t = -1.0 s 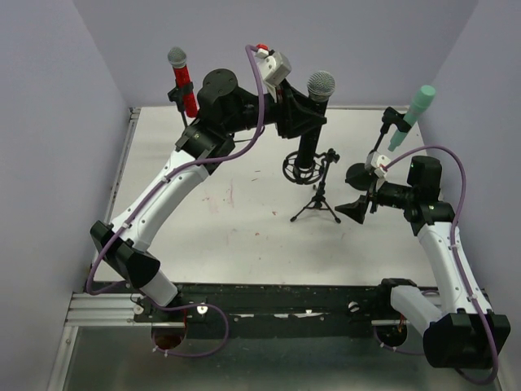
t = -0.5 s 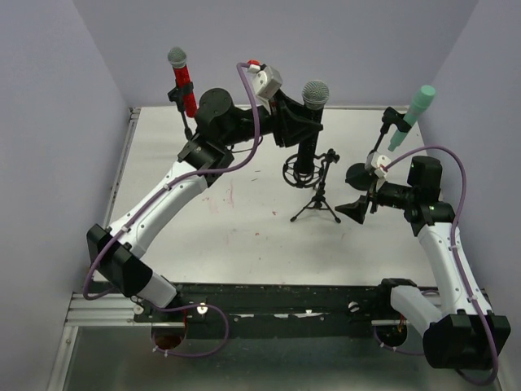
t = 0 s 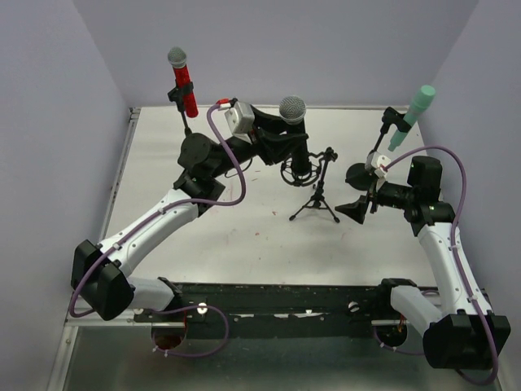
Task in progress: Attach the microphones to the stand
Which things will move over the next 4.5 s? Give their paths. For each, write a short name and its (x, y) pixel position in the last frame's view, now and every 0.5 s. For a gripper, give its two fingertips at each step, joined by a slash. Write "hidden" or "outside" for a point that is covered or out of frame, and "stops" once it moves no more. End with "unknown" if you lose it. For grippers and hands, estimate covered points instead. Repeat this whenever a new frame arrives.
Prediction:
black microphone with silver head: (296, 136) (297, 142) (301, 151) (301, 162) stops
robot's left gripper: (300, 119)/(307, 132) (301, 126)/(308, 139) (306, 141)/(312, 152) (306, 154)/(311, 165) (289, 138)/(304, 161) (195, 166)/(220, 179) (180, 193)/(207, 202) stops
robot's right gripper: (336, 206)/(346, 180) (336, 206)/(346, 180) (336, 206)/(346, 180) (336, 206)/(346, 180) (336, 206)/(346, 180) (353, 184)/(373, 165) (406, 150)/(440, 158) (413, 156)/(446, 167) (412, 156)/(444, 168) unknown

